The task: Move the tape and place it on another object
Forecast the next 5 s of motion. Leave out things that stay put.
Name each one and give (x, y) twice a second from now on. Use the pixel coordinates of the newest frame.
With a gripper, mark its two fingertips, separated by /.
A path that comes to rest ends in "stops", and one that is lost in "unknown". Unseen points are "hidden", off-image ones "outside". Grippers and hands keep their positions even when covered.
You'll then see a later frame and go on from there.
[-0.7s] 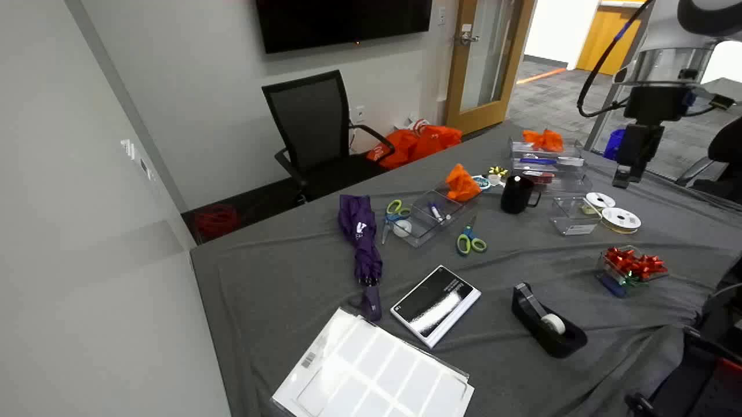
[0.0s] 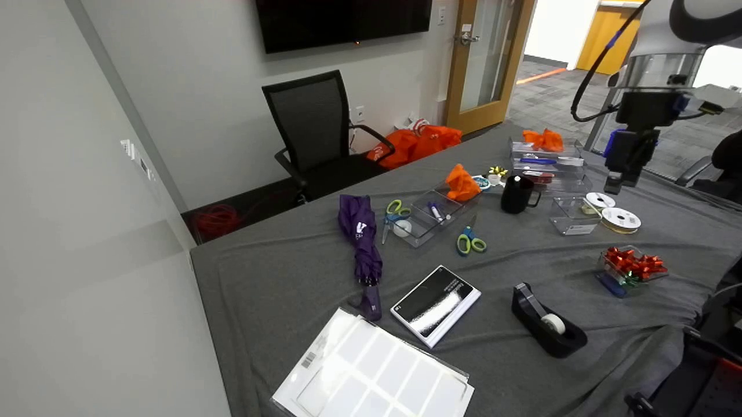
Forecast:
black tape dispenser: (548, 322) (548, 322) (548, 322) (548, 322) (548, 322) (548, 321) (546, 319) (544, 316) (530, 311) (498, 302) (467, 294)
gripper: (627, 184)/(612, 191) (601, 216)/(574, 229) (595, 263)/(567, 279) (591, 292)/(564, 308) (580, 314)/(554, 329) (570, 324)/(545, 339) (569, 328)/(545, 345) (562, 332)/(544, 344) (549, 315)/(525, 323) (526, 280)/(495, 281) (482, 275)/(453, 267)

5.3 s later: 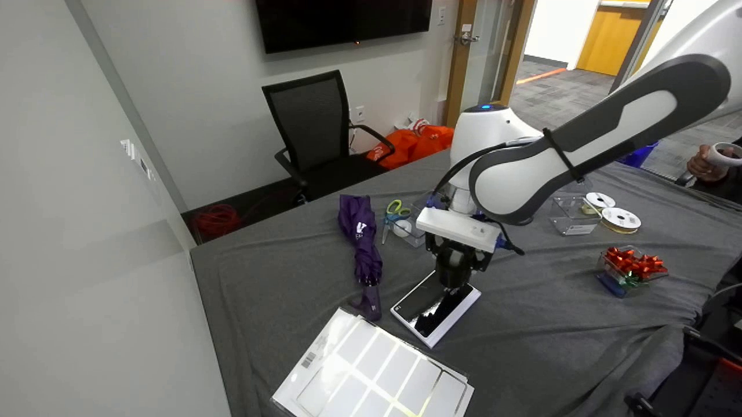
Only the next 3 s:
black tape dispenser: (450, 290) (443, 297) (441, 300) (437, 302) (430, 302) stops
gripper: (466, 277)/(439, 267) (457, 292)/(432, 281) (458, 295)/(433, 284) (450, 313)/(426, 300) (436, 312)/(413, 295) (446, 308)/(415, 287) (444, 296)/(411, 274)

